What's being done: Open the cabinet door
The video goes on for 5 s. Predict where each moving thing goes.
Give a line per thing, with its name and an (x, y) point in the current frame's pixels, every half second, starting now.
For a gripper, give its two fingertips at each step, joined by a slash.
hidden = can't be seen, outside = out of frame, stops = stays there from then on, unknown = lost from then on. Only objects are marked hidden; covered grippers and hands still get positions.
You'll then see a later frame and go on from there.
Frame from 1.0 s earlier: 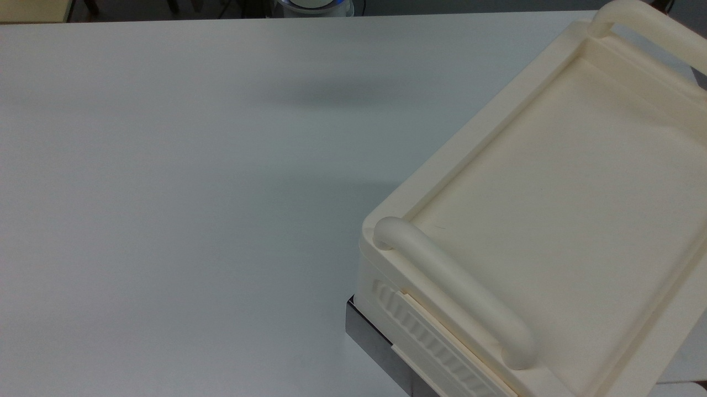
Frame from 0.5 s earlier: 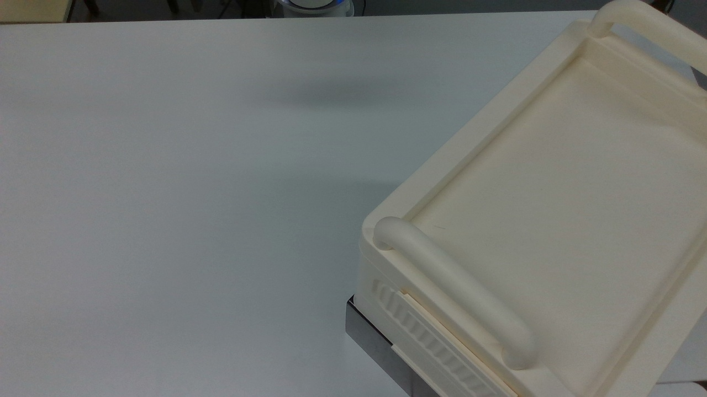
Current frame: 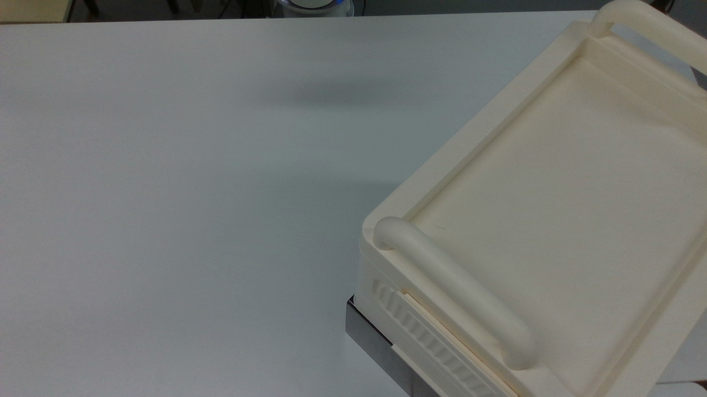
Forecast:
gripper: (208, 13)/(271, 19) (206, 20)/(272, 15) (250, 28)/(314, 12) (324, 35)/(380, 16) (428, 70)/(456, 56) (476, 86)/(498, 73) (507, 102)/(528, 88) (510, 111)/(527, 100) (514, 109)/(523, 103) (509, 106)/(518, 101) (451, 76)/(460, 71)

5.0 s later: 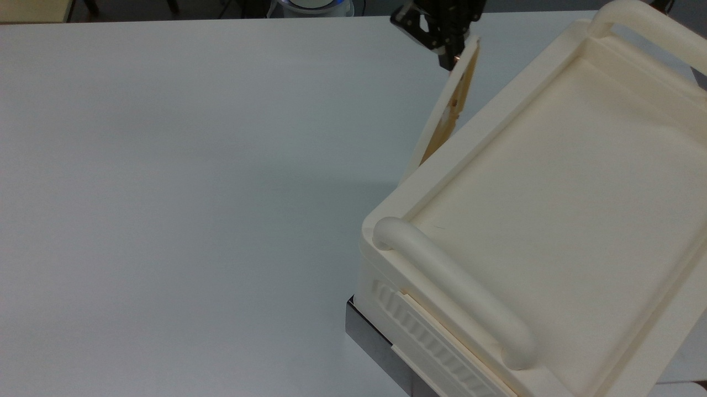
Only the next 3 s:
cream cabinet door with copper handle: (426, 150) (377, 146) (335, 154) (306, 165) (295, 173) stops
gripper: (449, 75)/(458, 70) (339, 67)/(358, 59) (201, 69)/(250, 60) (121, 57)/(190, 53) (102, 26)/(167, 24) outside (219, 1)/outside

